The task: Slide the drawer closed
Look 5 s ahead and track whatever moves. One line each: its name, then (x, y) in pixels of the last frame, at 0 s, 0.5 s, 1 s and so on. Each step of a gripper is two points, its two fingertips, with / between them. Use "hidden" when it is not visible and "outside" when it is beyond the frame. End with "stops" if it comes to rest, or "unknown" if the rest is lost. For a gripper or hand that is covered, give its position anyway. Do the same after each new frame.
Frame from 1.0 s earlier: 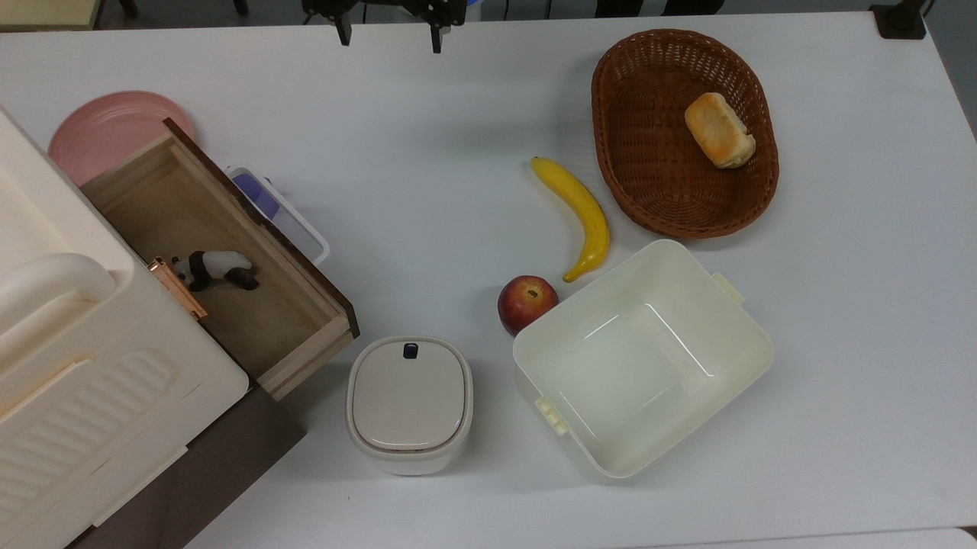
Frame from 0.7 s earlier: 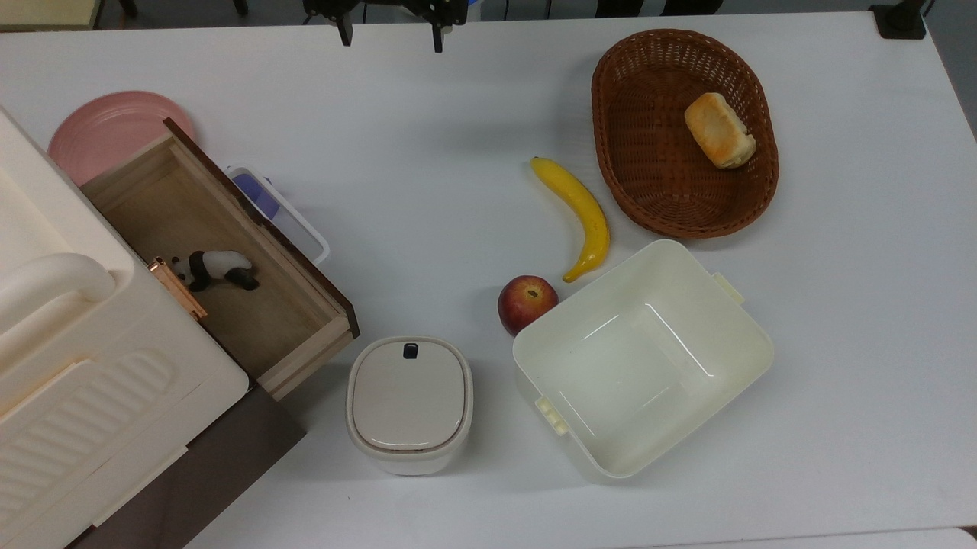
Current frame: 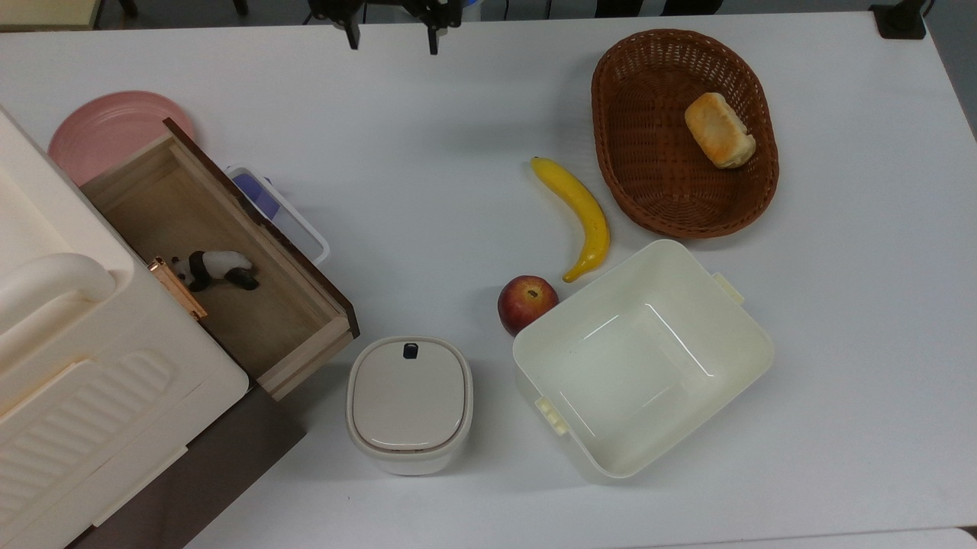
brown drawer with white handle: (206, 274) (206, 274) (206, 274) (206, 274) (206, 274) (206, 274) (203, 277) (188, 285) (160, 303) (134, 322) (117, 333)
gripper: (360, 42)/(433, 46) (422, 58)/(423, 58) (398, 143)/(398, 143) (365, 205)/(366, 206) (334, 211)/(335, 212) (325, 219)/(326, 219) (318, 221)/(318, 221) (303, 224)/(303, 224) (261, 240)/(261, 241) (226, 248)/(226, 249) (214, 256)/(214, 256)

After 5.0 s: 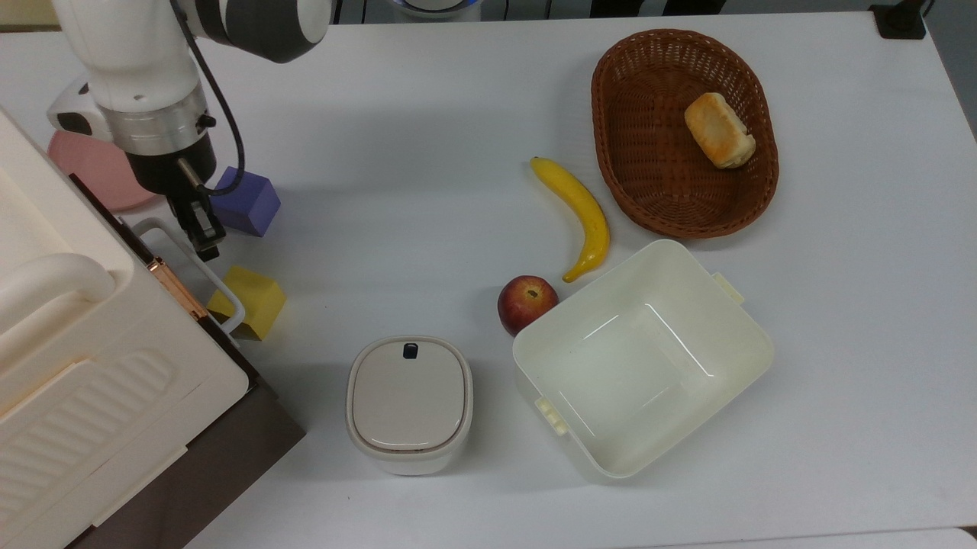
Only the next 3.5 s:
gripper: (211, 256)/(212, 256) (204, 257)/(204, 257) (326, 284)/(327, 285) (448, 265)/(449, 265) (418, 128)/(471, 131) (341, 61)/(430, 62) (352, 63)/(439, 62) (356, 54)/(442, 50)

